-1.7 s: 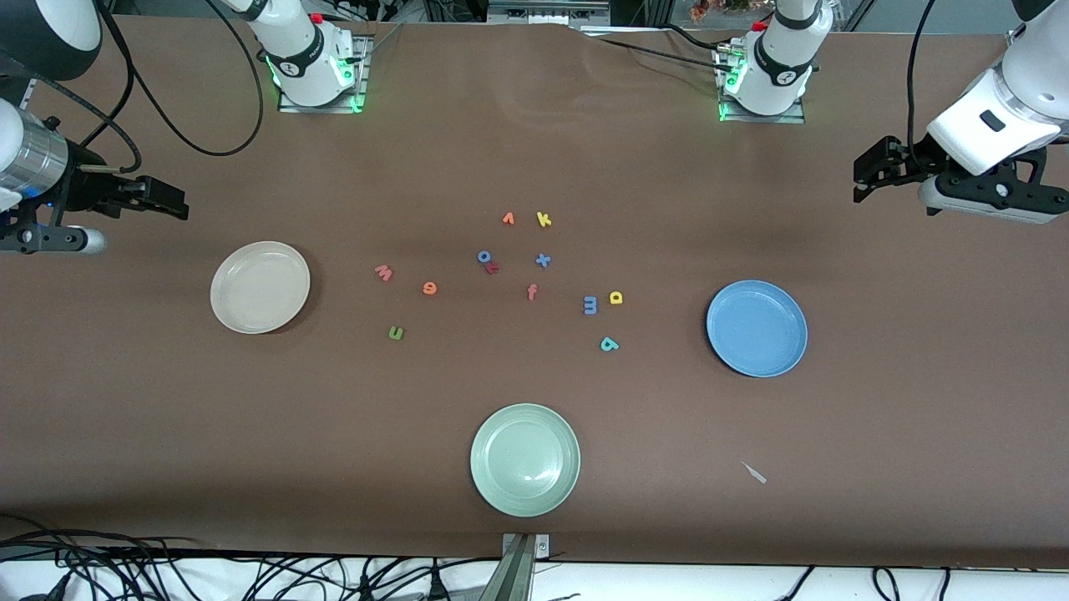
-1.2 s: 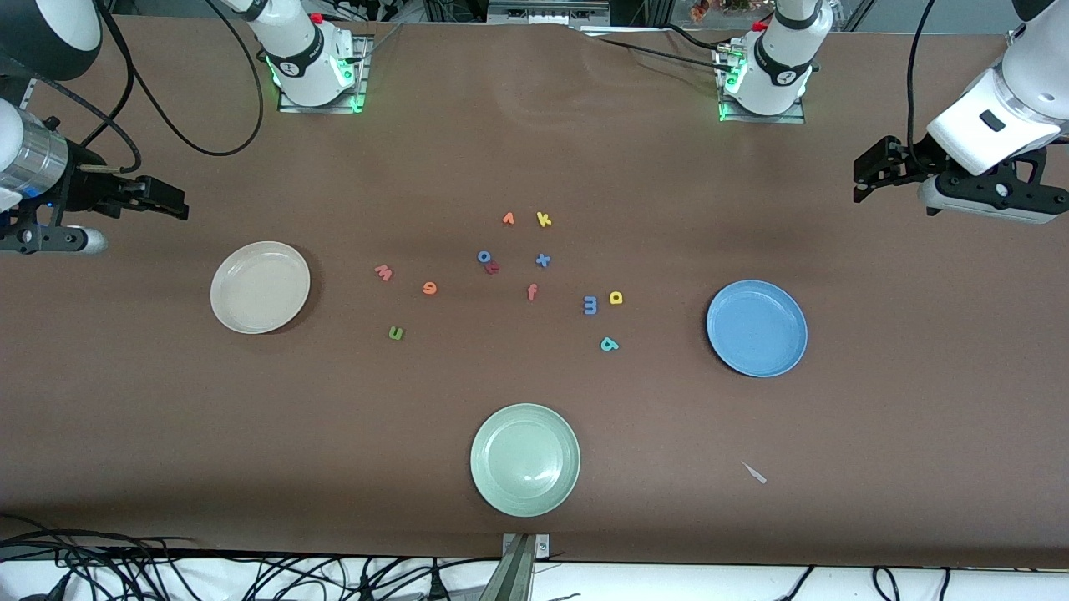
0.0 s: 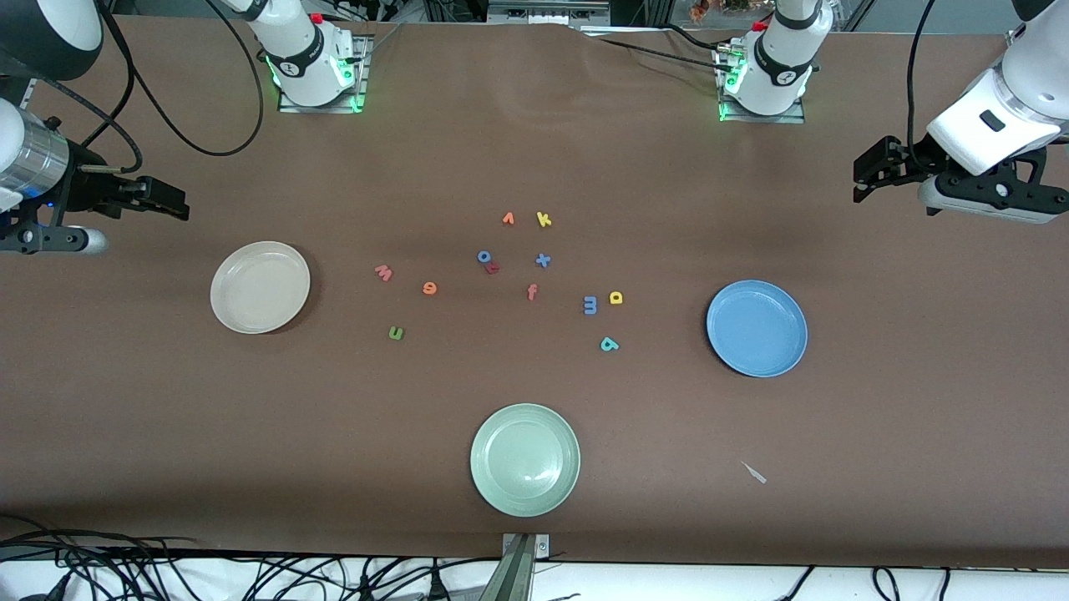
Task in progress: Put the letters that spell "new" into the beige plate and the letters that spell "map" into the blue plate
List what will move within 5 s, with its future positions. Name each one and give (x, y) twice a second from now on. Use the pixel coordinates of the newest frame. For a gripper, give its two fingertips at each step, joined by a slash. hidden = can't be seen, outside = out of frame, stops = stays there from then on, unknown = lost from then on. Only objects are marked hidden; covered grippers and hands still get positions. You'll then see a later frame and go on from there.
robot's right gripper: (123, 213)/(185, 214) (123, 213)/(185, 214) (122, 213)/(183, 215) (121, 215)/(183, 217) (122, 216)/(183, 217) (125, 218)/(185, 220) (138, 226)/(198, 227) (192, 234)/(248, 230) (256, 254)/(311, 243) (306, 272)/(356, 259) (324, 273)/(369, 258)

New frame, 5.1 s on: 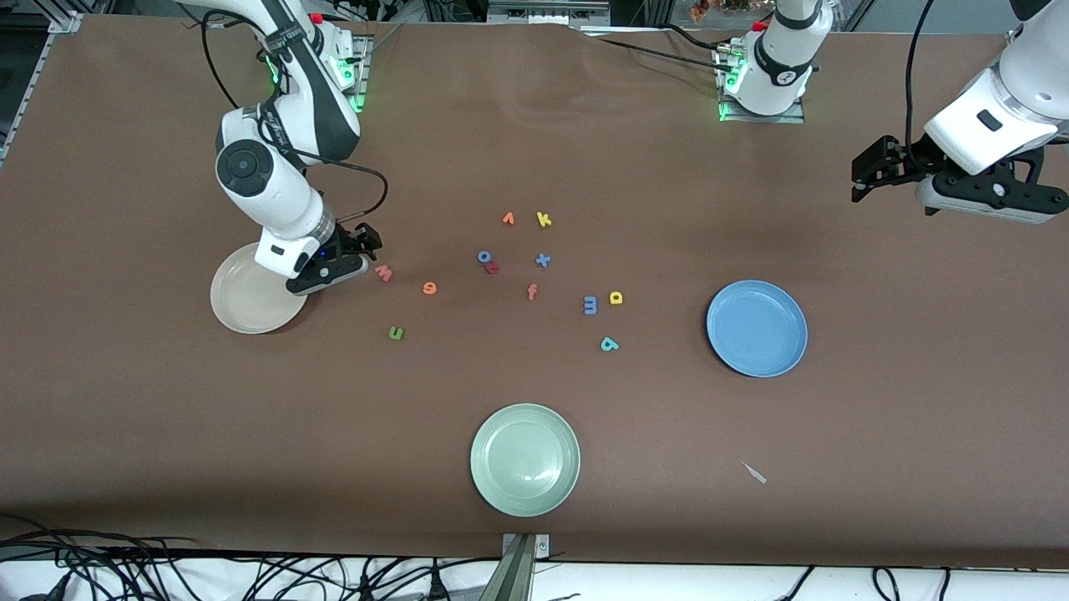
red letter w: (384, 272) (384, 272) (384, 272) hidden hidden hidden hidden hidden (282, 282) stops
robot's left gripper: (856, 196)/(923, 208) (817, 209)/(880, 224) (770, 236)/(828, 255) (690, 285)/(742, 295) (603, 298)/(652, 299) (569, 292)/(613, 296) (568, 298)/(607, 301) (572, 301)/(594, 303) (590, 307)/(603, 307) (667, 313)/(681, 314) (714, 315)/(728, 318)
robot's right gripper: (327, 273)/(371, 257) (336, 278)/(375, 255) (356, 281)/(390, 257) (365, 282)/(394, 260) (375, 280)/(397, 263) (382, 277)/(392, 270) (344, 267)/(355, 259) (271, 273)/(283, 268) (249, 285)/(285, 275) (309, 290)/(354, 292) (366, 299)/(405, 314)

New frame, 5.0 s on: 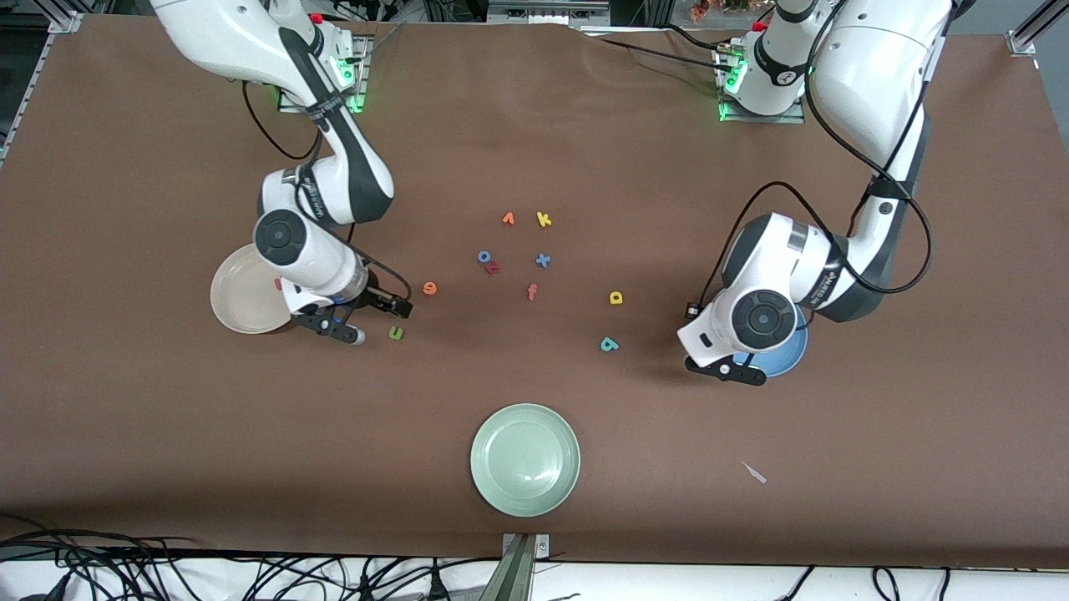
green letter n: (396, 332) (396, 332) (396, 332) (396, 332) (396, 332) (376, 324) (325, 303) hidden hidden hidden (272, 290)
robot's left gripper: (712, 316)/(726, 319) (738, 317)/(752, 321) (719, 310)/(754, 323) (650, 290)/(696, 296) (611, 297)/(655, 296) (592, 297)/(632, 295) (600, 296)/(624, 295) (614, 300)/(626, 300) (681, 305)/(694, 306) (747, 316)/(760, 321) (737, 308)/(760, 317)
robot's right gripper: (363, 298)/(403, 313) (374, 311)/(411, 327) (378, 319)/(412, 334) (384, 323)/(409, 334) (392, 328)/(402, 332) (366, 320)/(377, 323) (320, 299)/(333, 300) (269, 285)/(282, 285) (262, 275)/(305, 276) (334, 275)/(377, 283) (402, 276)/(441, 290)

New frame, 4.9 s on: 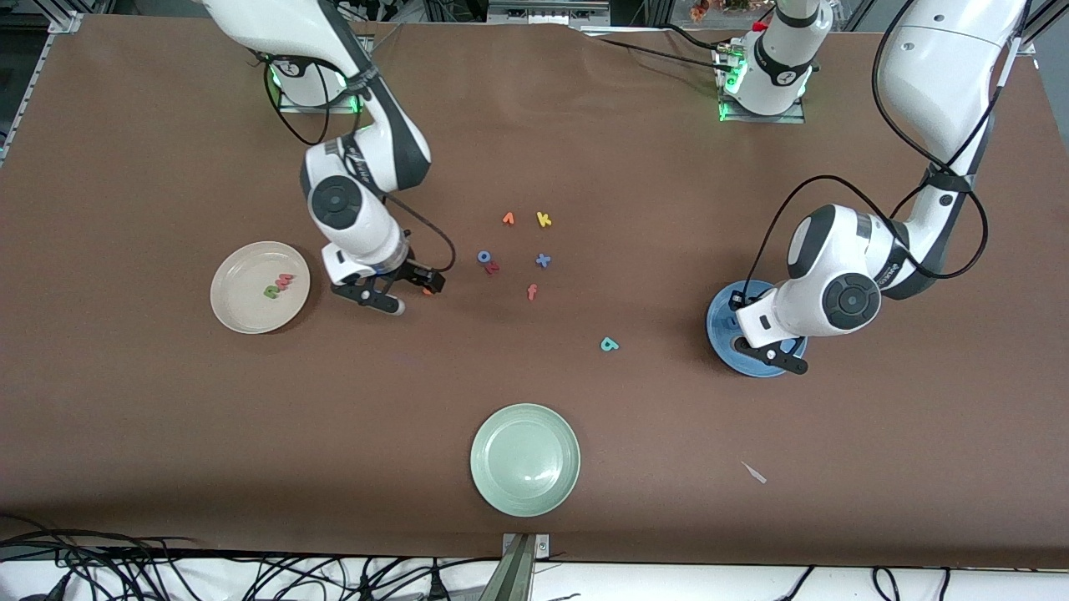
orange letter e: (429, 287) (429, 287) (429, 287) (404, 287) (358, 287) (308, 287) (262, 301) (253, 314) stops
robot's left gripper: (740, 310)/(757, 316) (709, 312)/(753, 327) (644, 331)/(690, 327) (604, 355)/(638, 330) (601, 355)/(625, 335) (598, 346)/(613, 334) (601, 349)/(611, 341) (627, 345)/(639, 338) (701, 344)/(716, 343) (738, 332)/(752, 332) (738, 331)/(778, 335)
robot's right gripper: (394, 275)/(434, 289) (409, 278)/(446, 294) (415, 279)/(443, 290) (425, 283)/(436, 288) (387, 284)/(400, 287) (301, 280)/(315, 281) (244, 282)/(262, 282) (239, 278)/(289, 277) (255, 253)/(310, 253) (260, 251)/(317, 247) (191, 243)/(253, 239)

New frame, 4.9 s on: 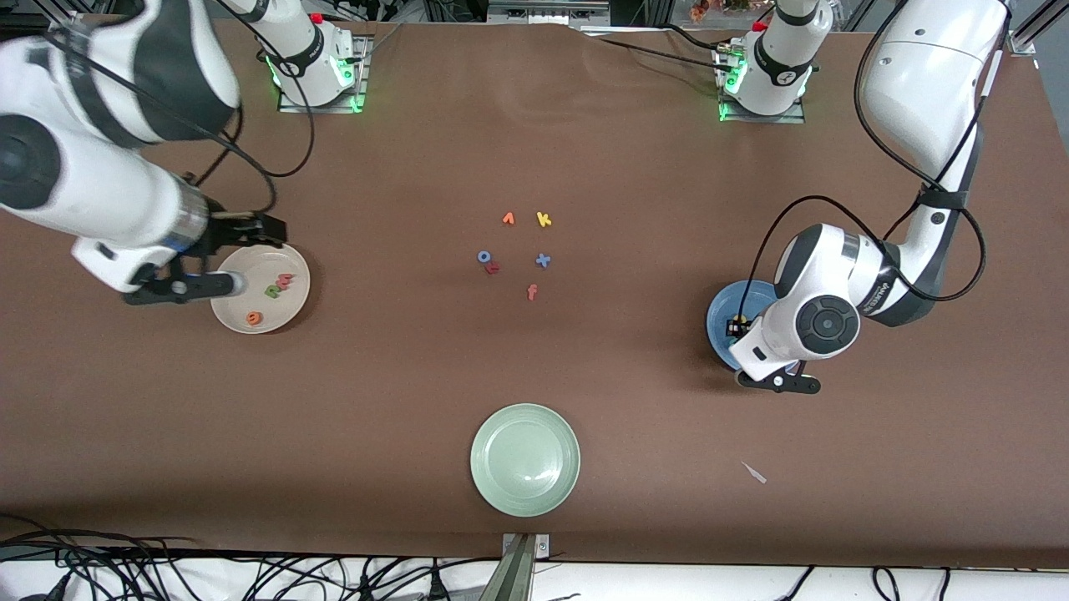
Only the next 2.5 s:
robot's left gripper: (739, 331)/(773, 334) (729, 330)/(779, 336) (743, 300)/(801, 306) (807, 231)/(874, 236) (826, 210)/(891, 215) (844, 195)/(912, 200)
robot's right gripper: (214, 247)/(274, 241) (123, 215)/(187, 215) (133, 218)/(194, 217) stops

